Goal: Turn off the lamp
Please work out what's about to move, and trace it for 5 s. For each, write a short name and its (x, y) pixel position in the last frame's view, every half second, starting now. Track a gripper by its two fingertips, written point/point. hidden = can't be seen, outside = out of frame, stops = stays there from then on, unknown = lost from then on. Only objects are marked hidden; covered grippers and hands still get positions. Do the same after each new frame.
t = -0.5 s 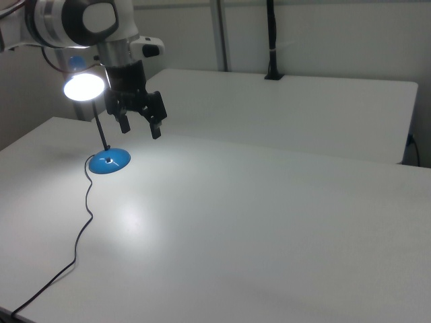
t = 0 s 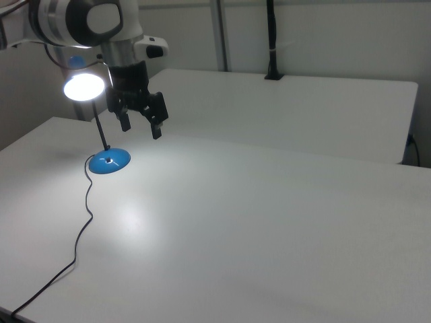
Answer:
gripper: (158, 137)/(130, 131) (154, 140)/(126, 133) (141, 138)/(112, 136) (124, 154)/(120, 154) (111, 154)/(111, 154) (112, 159)/(111, 159) (112, 164)/(111, 164) (110, 160)/(110, 160) (109, 159)/(109, 159) (109, 159)/(109, 159) (110, 168)/(110, 169)

